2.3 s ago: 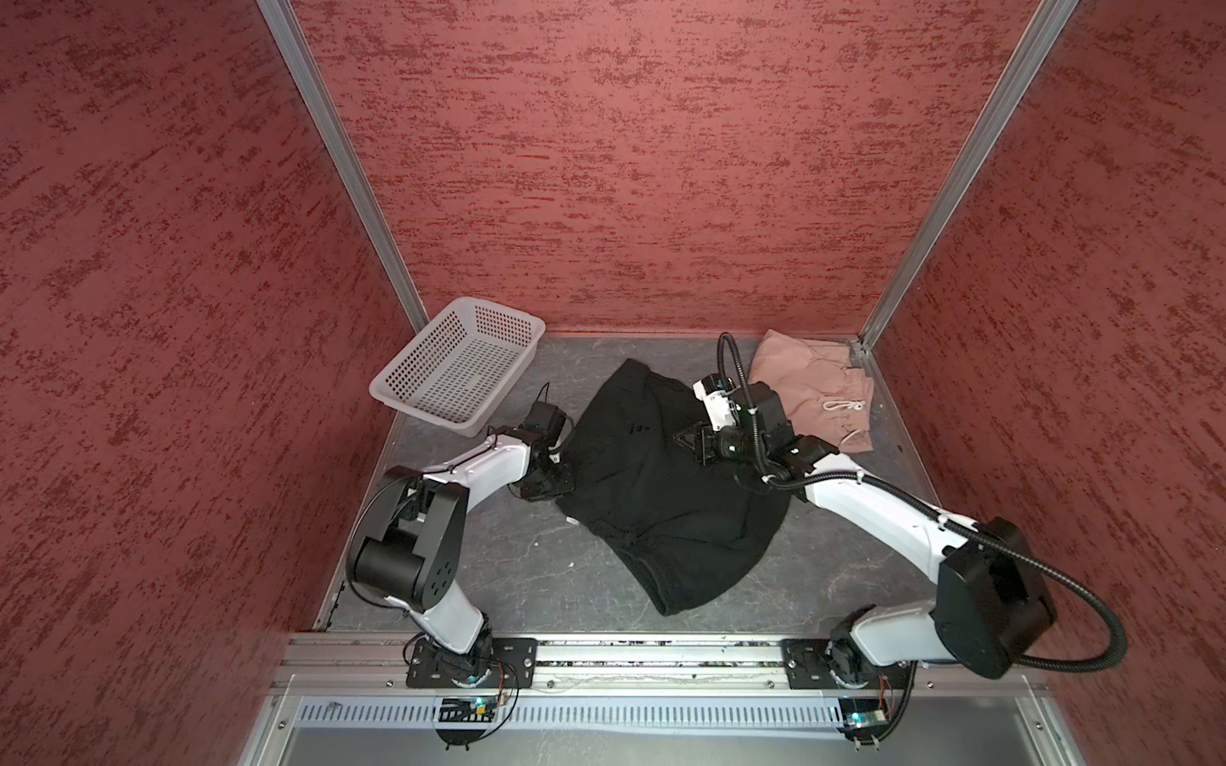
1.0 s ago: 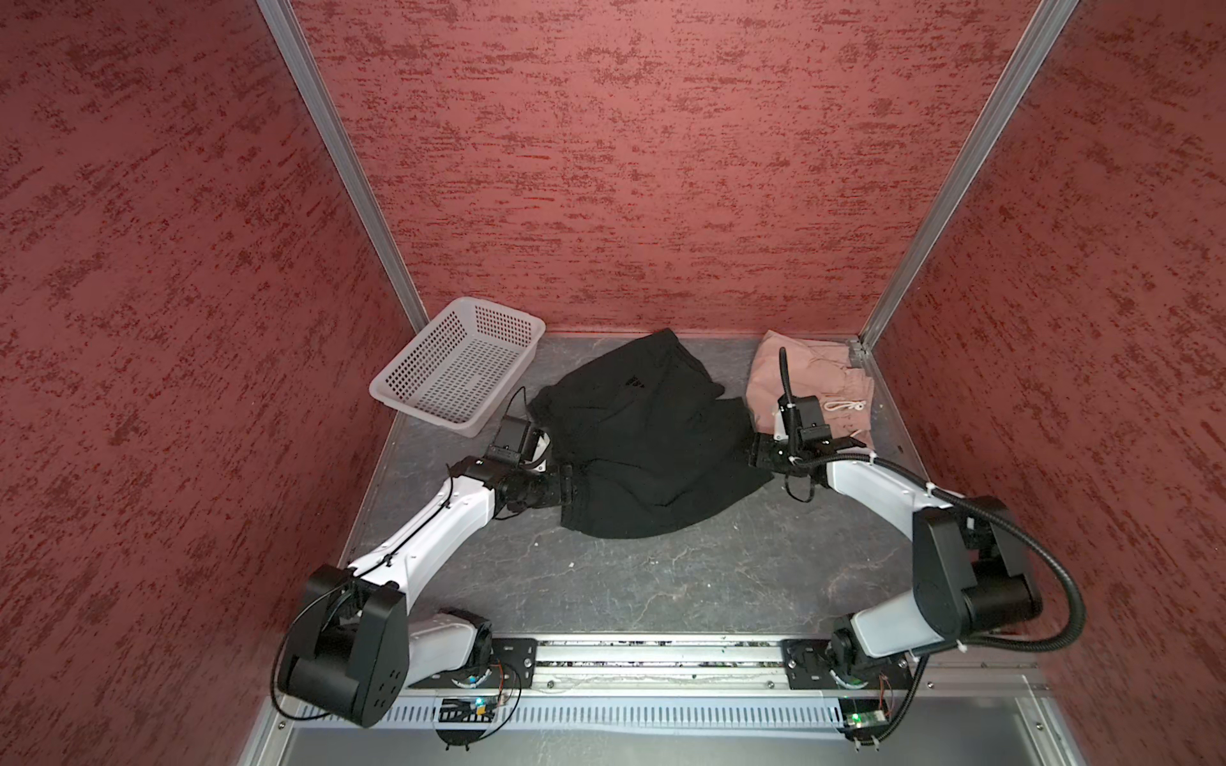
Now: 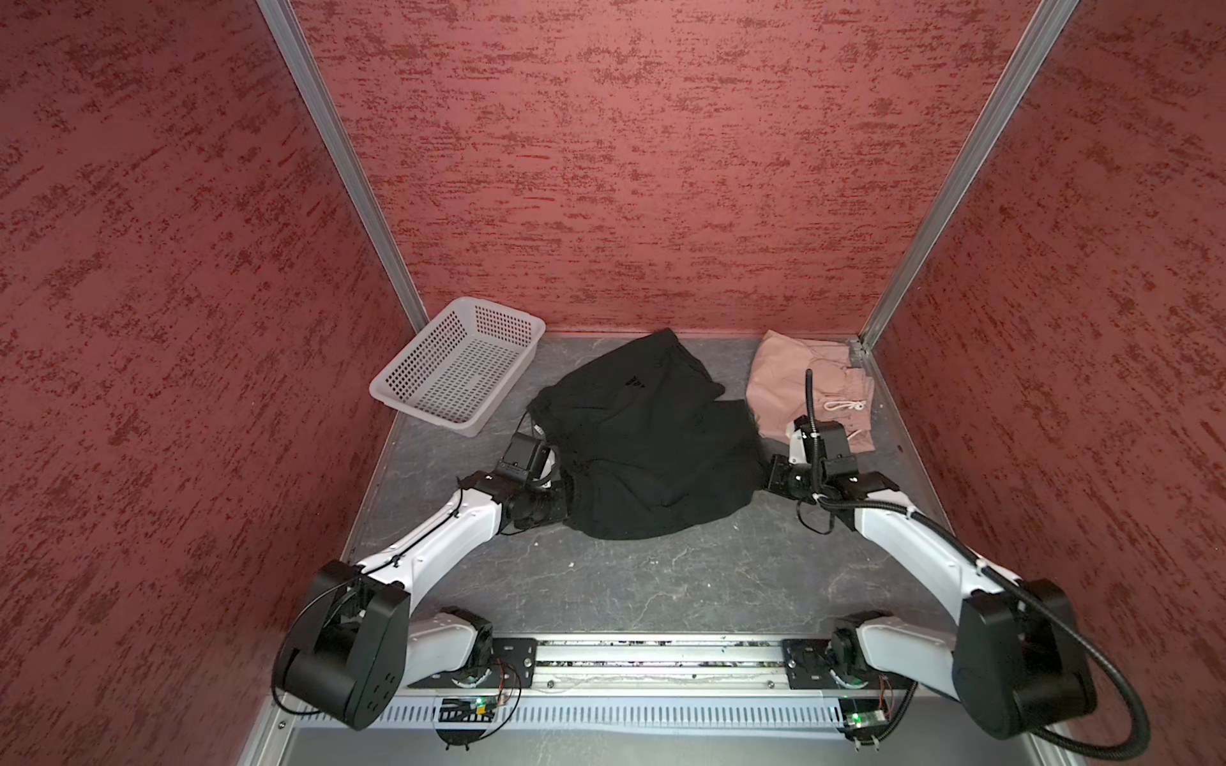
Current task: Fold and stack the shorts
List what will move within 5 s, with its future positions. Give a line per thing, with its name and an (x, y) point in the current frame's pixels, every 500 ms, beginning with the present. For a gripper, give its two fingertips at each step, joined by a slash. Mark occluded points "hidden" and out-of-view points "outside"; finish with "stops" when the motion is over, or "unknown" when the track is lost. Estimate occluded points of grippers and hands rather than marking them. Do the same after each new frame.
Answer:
black shorts: (646, 440) (646, 442) (646, 443) (646, 444) (646, 448) (647, 452) (647, 456) (647, 456) (646, 457) (644, 463) (657, 469)
robot's left gripper: (566, 510)/(566, 510) (548, 507)/(577, 499) (572, 499)/(598, 494) (582, 509)/(584, 509) (556, 512)/(556, 512) (521, 528)/(564, 507) (530, 548)/(571, 524) (548, 545)/(577, 528) (555, 540)/(566, 533) (547, 541)/(548, 540) (540, 539)/(541, 538)
robot's right gripper: (763, 475)/(763, 475) (760, 474)/(783, 482) (742, 478)/(762, 483) (745, 479)/(745, 479) (773, 478)/(773, 478) (774, 487)/(796, 497) (762, 404)/(771, 408) (756, 468)/(779, 478) (702, 403)/(706, 404) (674, 388)/(674, 388) (726, 401)/(726, 402)

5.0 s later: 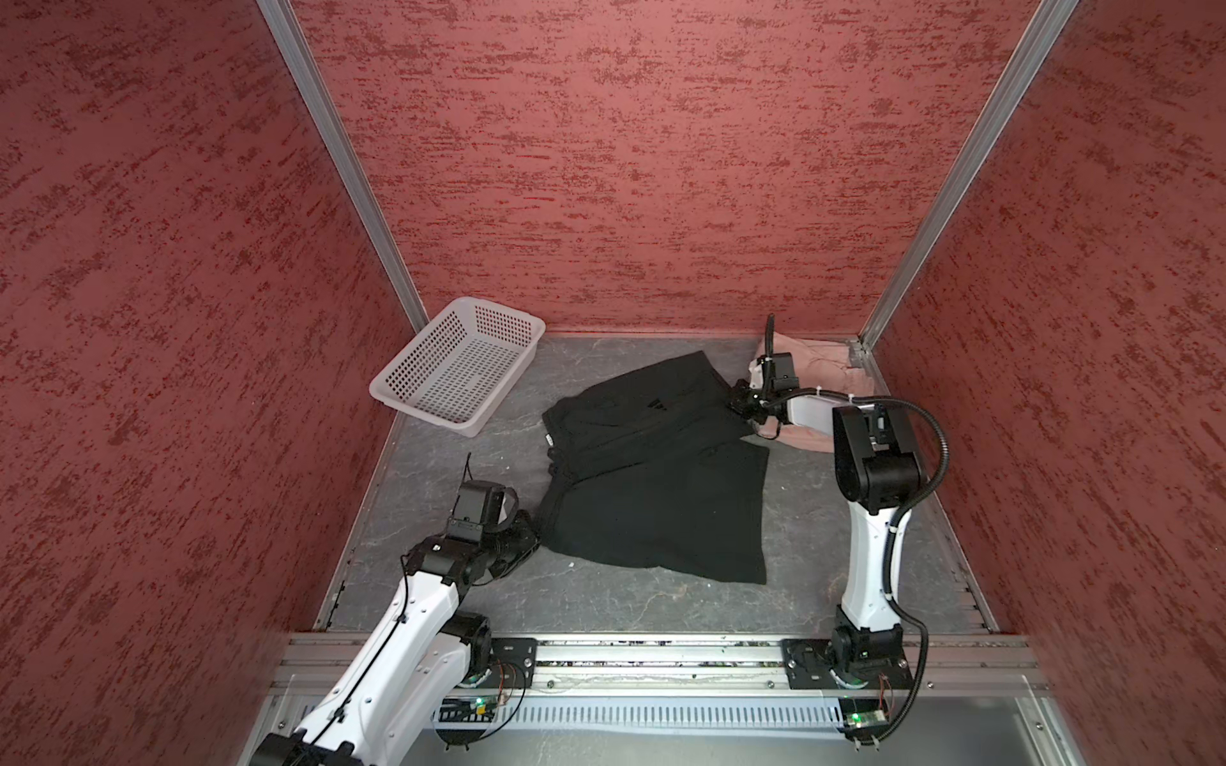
robot's left gripper: (540, 539)/(541, 538) (517, 526)/(553, 495) (533, 428)/(571, 413) (545, 422)/(580, 410) (569, 404)/(571, 404) (559, 379)/(564, 377) (524, 398)/(565, 387) (503, 487)/(545, 466) (518, 509)/(556, 485) (521, 525)/(557, 499) (527, 531)/(565, 509)
robot's right gripper: (726, 401)/(726, 402) (725, 389)/(739, 395) (701, 355)/(719, 362) (699, 365)/(709, 368) (706, 370)/(706, 370) (723, 353)/(724, 353) (730, 396)/(752, 397) (671, 558)/(695, 543) (703, 595)/(732, 577) (723, 594)/(743, 582) (731, 579)/(731, 579)

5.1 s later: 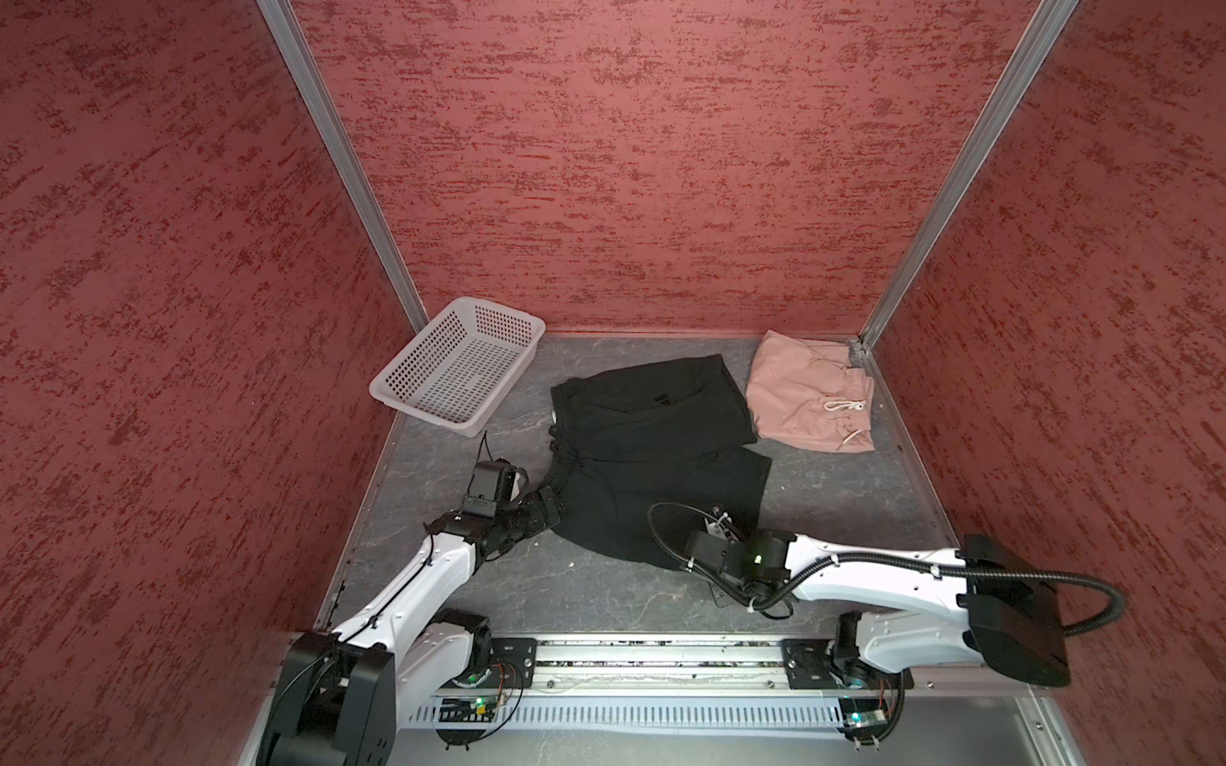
black shorts: (657, 467) (657, 465) (657, 459) (651, 458) (641, 452) (642, 436) (638, 430) (638, 426) (640, 421) (633, 439) (629, 448)
robot's left gripper: (526, 528)/(565, 506) (538, 507)/(566, 494) (552, 493)/(554, 492) (545, 504)/(547, 503) (525, 500)/(527, 499) (518, 450)/(520, 449) (519, 424)/(521, 423) (520, 397)/(522, 396) (531, 456)/(533, 455) (515, 486)/(517, 485) (502, 465)/(504, 464)
robot's right gripper: (729, 576)/(730, 576) (729, 571)/(729, 571) (732, 553)/(732, 552) (738, 544)/(739, 544) (743, 511)/(743, 511) (743, 447)/(744, 447) (715, 392)/(715, 391) (723, 375)/(724, 375) (747, 422)/(747, 422) (759, 443)/(760, 443) (729, 404)/(729, 404)

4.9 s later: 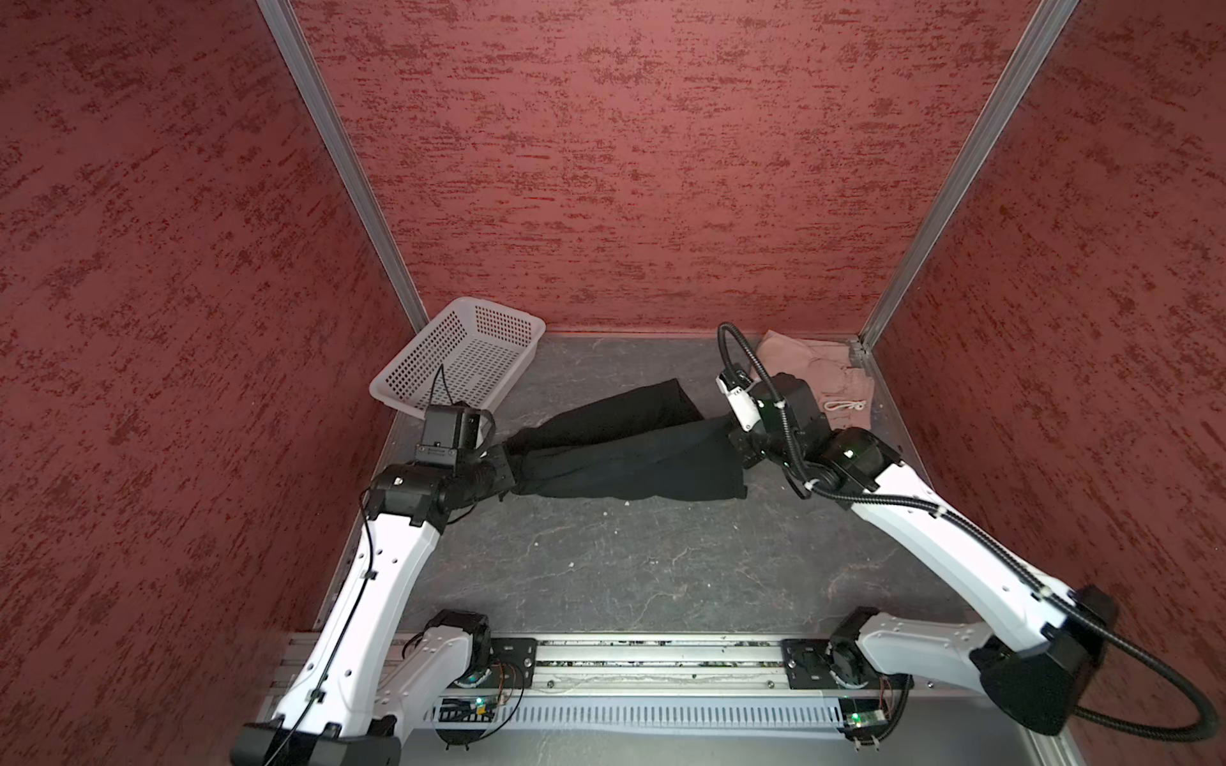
black shorts: (628, 450) (631, 442) (624, 434) (613, 433) (611, 433) (610, 439) (609, 448) (609, 448) (618, 452) (640, 462) (653, 467)
robot's left gripper: (502, 471)/(505, 470) (505, 439)/(506, 439) (501, 435)/(503, 434) (469, 407)/(513, 390) (528, 435)/(569, 422) (536, 488)/(576, 474) (535, 474)/(575, 459) (527, 470)/(569, 456) (516, 472)/(560, 457) stops
robot's right gripper: (735, 420)/(736, 420) (696, 362)/(696, 362) (670, 356)/(670, 355) (656, 354)/(680, 340) (680, 421)/(689, 420) (705, 477)/(714, 479) (706, 452)/(736, 460) (703, 467)/(727, 481) (714, 467)/(714, 468) (760, 510)/(774, 524) (775, 486)/(803, 504)

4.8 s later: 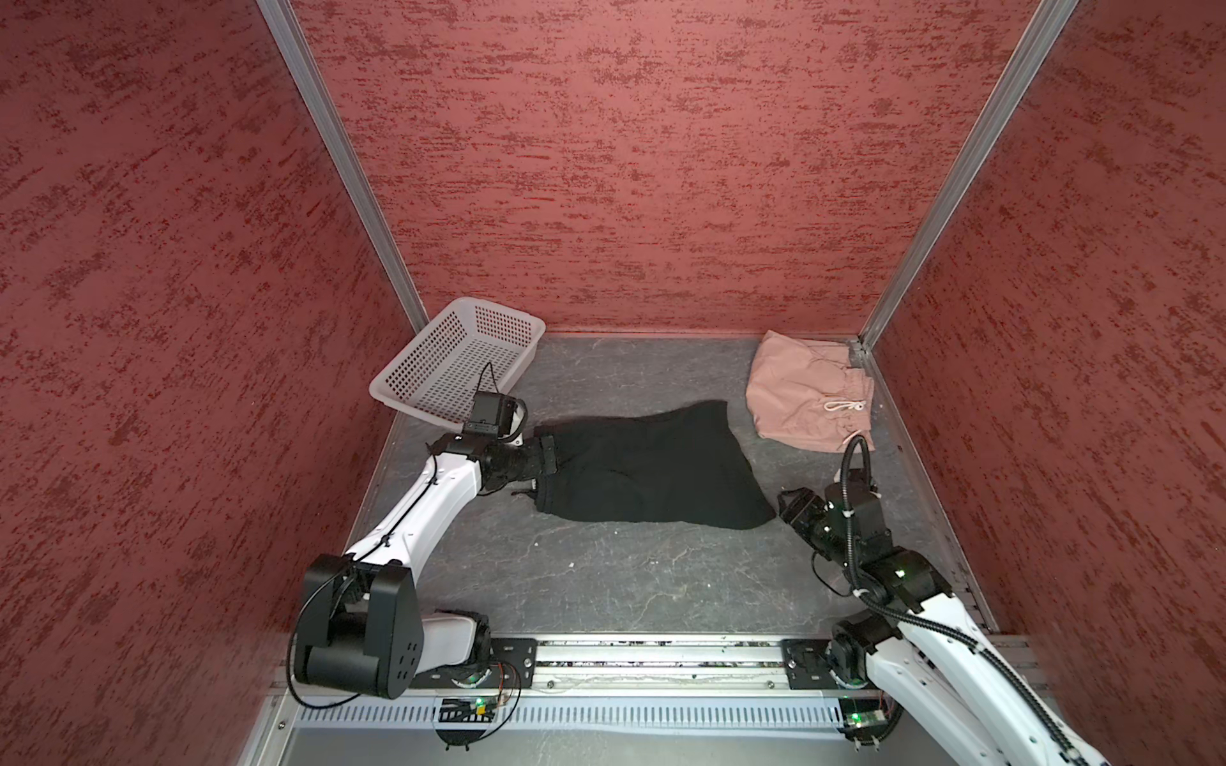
robot's left gripper: (514, 472)/(558, 460) (520, 476)/(556, 462) (517, 493)/(557, 474) (529, 497)/(564, 480) (526, 493)/(561, 478) (539, 498)/(570, 486) (560, 484)/(562, 484) (550, 501)/(553, 500) (539, 467)/(580, 453) (565, 464)/(602, 454) (548, 472)/(583, 458)
robot's right gripper: (780, 497)/(801, 516) (746, 441)/(773, 450) (724, 440)/(746, 443) (727, 446)/(727, 446) (733, 438)/(733, 439) (733, 441)/(733, 441) (736, 436)/(737, 436) (748, 464)/(749, 464) (735, 432)/(754, 435) (684, 439)/(698, 440) (686, 440)/(703, 443)

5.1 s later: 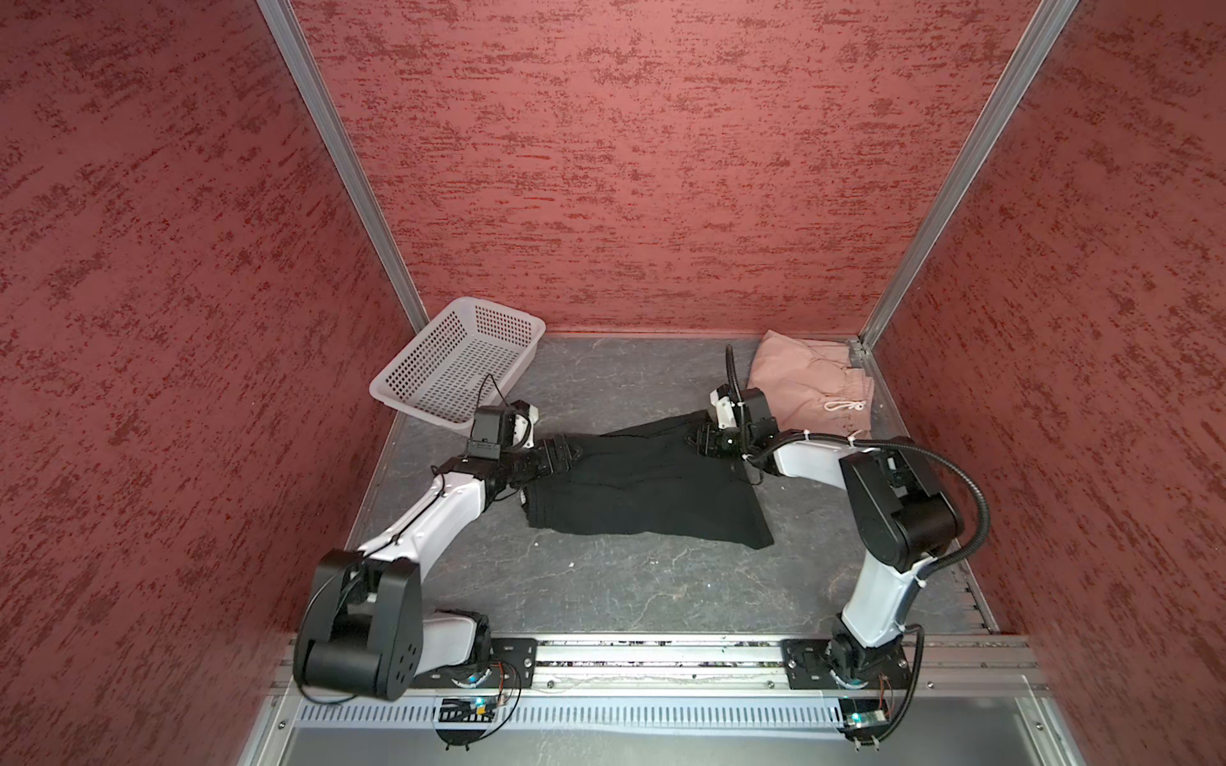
robot's left gripper: (545, 465)/(580, 451) (510, 493)/(546, 469) (503, 512)/(533, 481) (444, 489)/(465, 450) (452, 482)/(464, 444) (451, 481)/(463, 444) (504, 515)/(516, 478) (525, 514)/(537, 477) (533, 505)/(550, 470) (546, 497)/(559, 477) (553, 474)/(555, 472)
robot's right gripper: (687, 438)/(705, 440) (617, 478)/(625, 474) (580, 511)/(598, 491) (550, 546)/(563, 500) (534, 524)/(544, 483) (541, 506)/(543, 501) (551, 494)/(556, 488) (552, 499)/(557, 493) (551, 503)/(556, 497) (548, 502)/(553, 496) (547, 506)/(562, 487)

